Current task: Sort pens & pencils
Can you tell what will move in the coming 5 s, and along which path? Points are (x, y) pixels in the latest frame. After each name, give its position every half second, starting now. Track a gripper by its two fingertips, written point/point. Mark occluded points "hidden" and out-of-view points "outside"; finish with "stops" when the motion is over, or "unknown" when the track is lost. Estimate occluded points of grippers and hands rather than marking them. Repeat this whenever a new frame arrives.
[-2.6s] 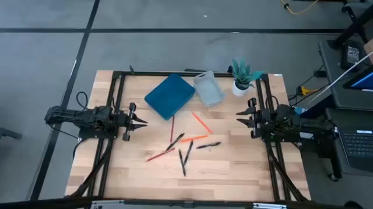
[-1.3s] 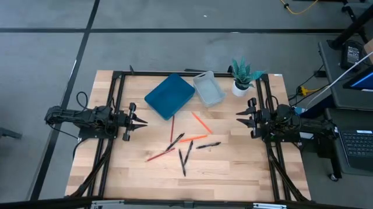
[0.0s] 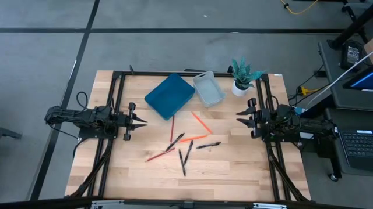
robot's left gripper: (148, 123)/(148, 125) (148, 123)/(148, 125) (148, 116)/(148, 118) (151, 117)/(151, 118) (163, 118)/(163, 120) (170, 127)/(170, 128) (165, 139)/(165, 141) (163, 152)/(163, 153) (159, 155)/(161, 158) (156, 157)/(158, 161) (158, 154)/(159, 158)
robot's right gripper: (237, 119)/(236, 115) (237, 119)/(236, 115) (233, 115)/(233, 111) (230, 114)/(230, 110) (224, 115)/(223, 110) (223, 119)/(222, 114) (223, 120)/(222, 115) (223, 120)/(222, 115) (223, 121)/(223, 117) stops

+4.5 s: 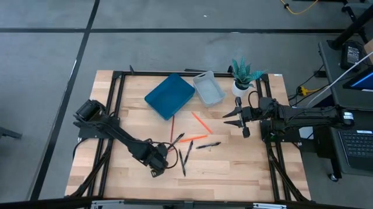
red pencil: (160, 155) (160, 155) (160, 155) (160, 155) (160, 155) (160, 155) (161, 154) (161, 150) (166, 140) (183, 126) (189, 126)
robot's left gripper: (156, 157)/(158, 161) (158, 154)/(159, 158) (159, 152)/(160, 156) (158, 155)/(159, 159) (158, 156)/(159, 158) (159, 157)/(159, 157) (158, 156)/(158, 156) (159, 153)/(159, 153) (163, 142)/(163, 142) (165, 138)/(165, 138) (173, 129)/(174, 131)

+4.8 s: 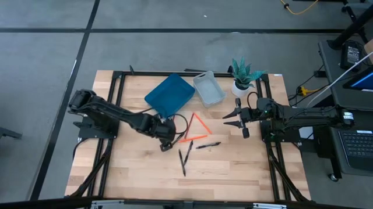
robot's left gripper: (169, 132)/(169, 134) (181, 128)/(182, 129) (186, 128)/(187, 130) (186, 125)/(188, 128) (187, 123)/(189, 126) (188, 123)/(190, 126) (188, 126)/(190, 129) (188, 126)/(190, 129) (189, 129)/(191, 131) (187, 130)/(189, 133) (183, 127)/(185, 130)

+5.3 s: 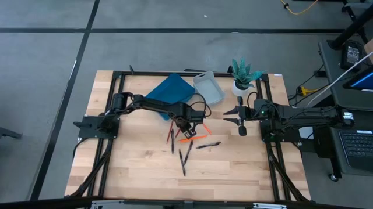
red pencil: (181, 127) (181, 127) (181, 127) (182, 127) (183, 127) (184, 127) (184, 127) (184, 127) (181, 128) (181, 126) (181, 115)
robot's left gripper: (182, 124)/(184, 127) (182, 123)/(184, 126) (180, 123)/(182, 125) (183, 127)/(185, 129) (182, 128)/(184, 130) (182, 128)/(183, 129) (182, 129)/(182, 129) (182, 128)/(182, 129) (179, 128)/(180, 129) (179, 127)/(180, 127) (182, 112)/(182, 113)

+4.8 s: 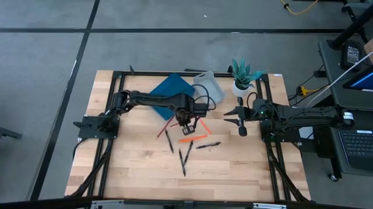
red pencil: (184, 121) (178, 106) (176, 99) (173, 95) (170, 92) (171, 93) (175, 95) (173, 100) (175, 101) (177, 103) hidden
robot's left gripper: (182, 120)/(183, 121) (179, 105)/(179, 106) (177, 97)/(177, 98) (175, 91)/(175, 92) (174, 90)/(175, 91) (172, 94)/(172, 94) (177, 95)/(177, 95) (173, 101)/(174, 101) (174, 102)/(174, 102) (173, 99)/(174, 101) (175, 93)/(176, 95)

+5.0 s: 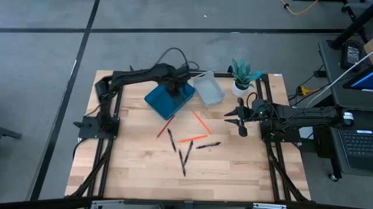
robot's left gripper: (175, 93)/(176, 95) (166, 100)/(167, 102) (160, 122)/(161, 125) (162, 128)/(163, 130) (163, 130)/(165, 132) (162, 128)/(163, 129) (162, 129)/(164, 131) (161, 130)/(162, 131) stops

